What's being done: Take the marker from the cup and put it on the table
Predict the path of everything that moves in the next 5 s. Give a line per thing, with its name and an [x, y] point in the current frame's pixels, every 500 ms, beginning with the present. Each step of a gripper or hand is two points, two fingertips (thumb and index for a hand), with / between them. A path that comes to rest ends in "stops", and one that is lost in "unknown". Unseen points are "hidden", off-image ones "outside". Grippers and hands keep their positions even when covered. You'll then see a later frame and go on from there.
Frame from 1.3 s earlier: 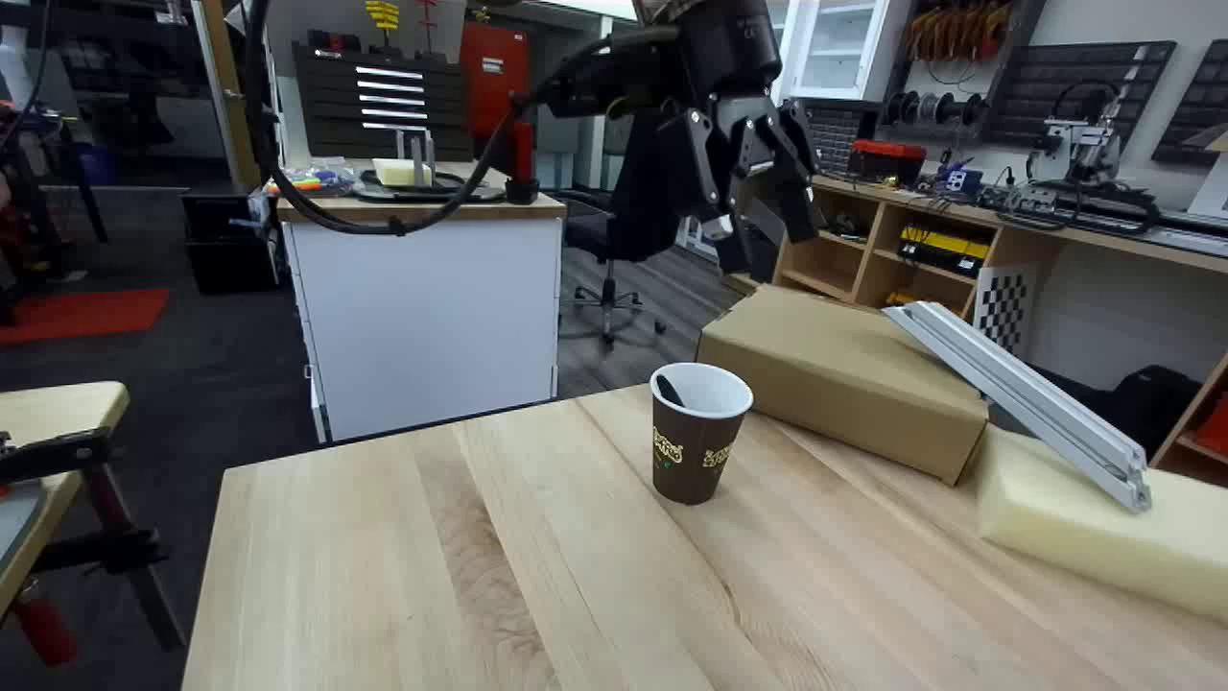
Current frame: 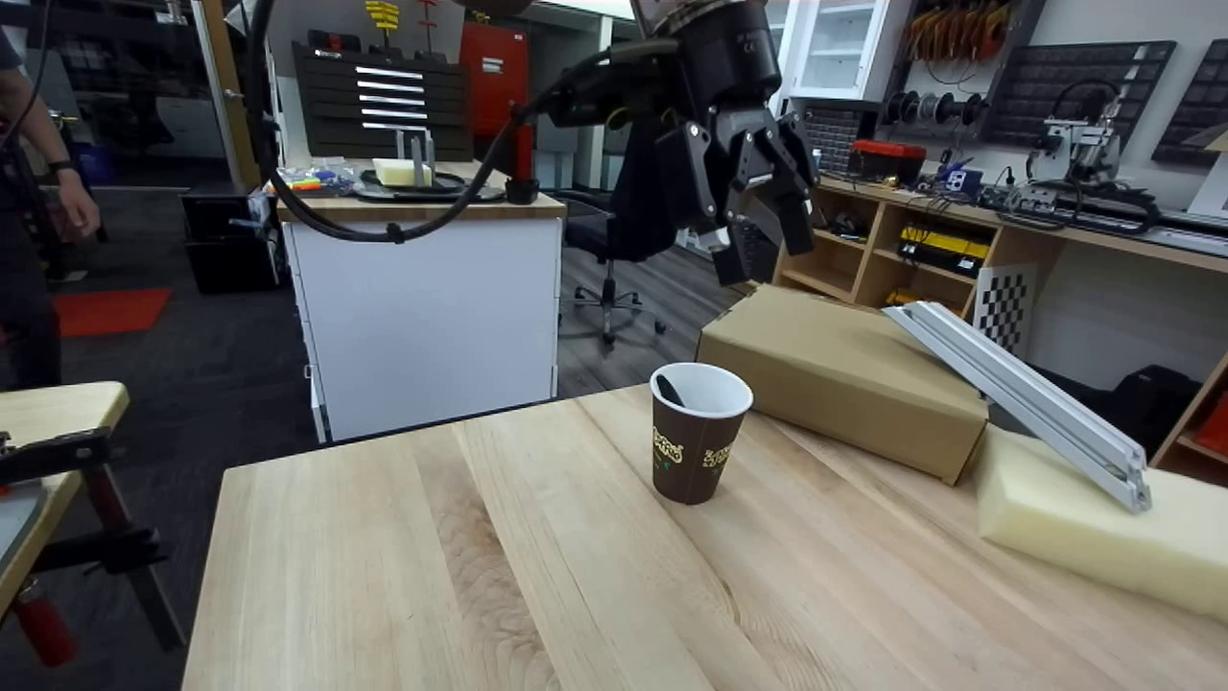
black robot gripper: [735, 282]/[802, 251] [717, 327]/[785, 295] [695, 362]/[763, 327] [678, 382]/[742, 348] [666, 395]/[722, 365] [655, 408]/[702, 382] [652, 408]/[695, 385] [651, 405]/[691, 383] [650, 401]/[687, 382] [646, 381]/[681, 363] [641, 361]/[675, 344]

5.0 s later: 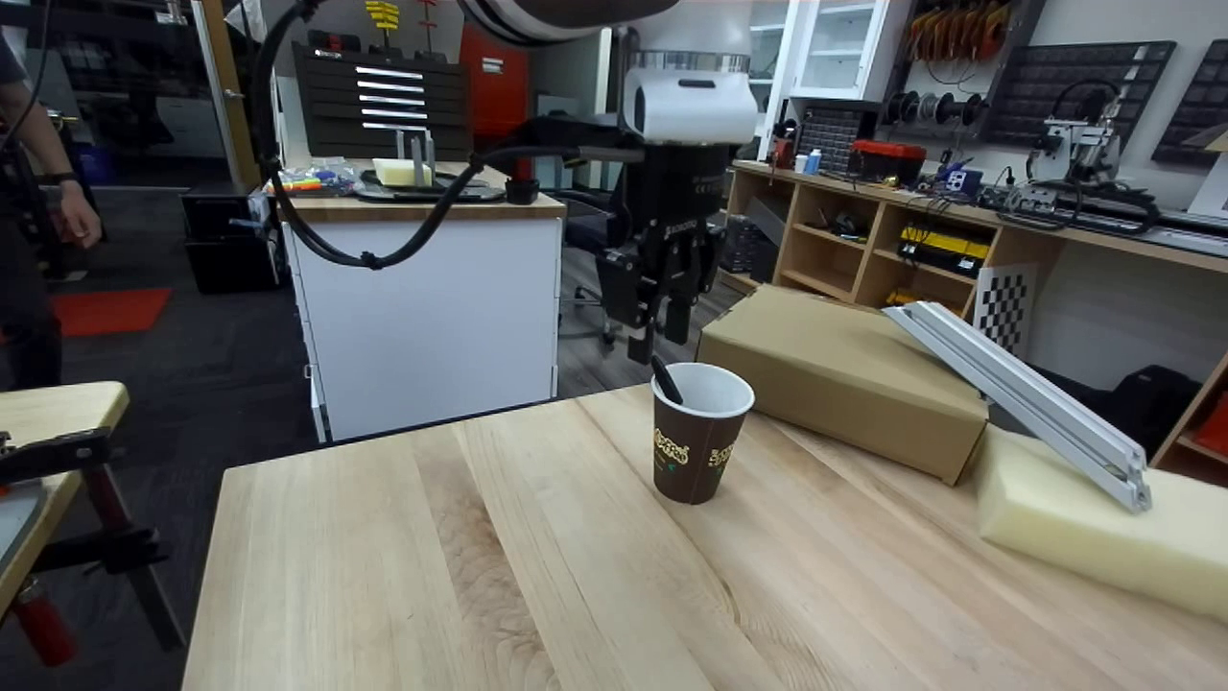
gray Sharpie marker with black cap: [685, 417] [685, 417] [685, 417] [686, 419] [687, 418] [687, 400] [677, 343] [658, 296] [654, 311] [666, 387] [613, 480]
black robot gripper: [641, 361]/[675, 344] [637, 369]/[673, 348] [643, 374]/[672, 357] [652, 371]/[670, 360] [659, 366]/[671, 360] [662, 346]/[674, 340] [650, 282]/[662, 279] [621, 220]/[635, 219] [609, 215]/[625, 214] [615, 270]/[635, 268] [605, 291]/[641, 285]
human hand: [71, 234]/[84, 248] [71, 234]/[85, 248] [73, 234]/[86, 248] [74, 234]/[87, 248] [73, 232]/[86, 246] [67, 225]/[78, 239] [58, 217]/[69, 231] [51, 209]/[63, 223] [47, 206]/[59, 220] stops

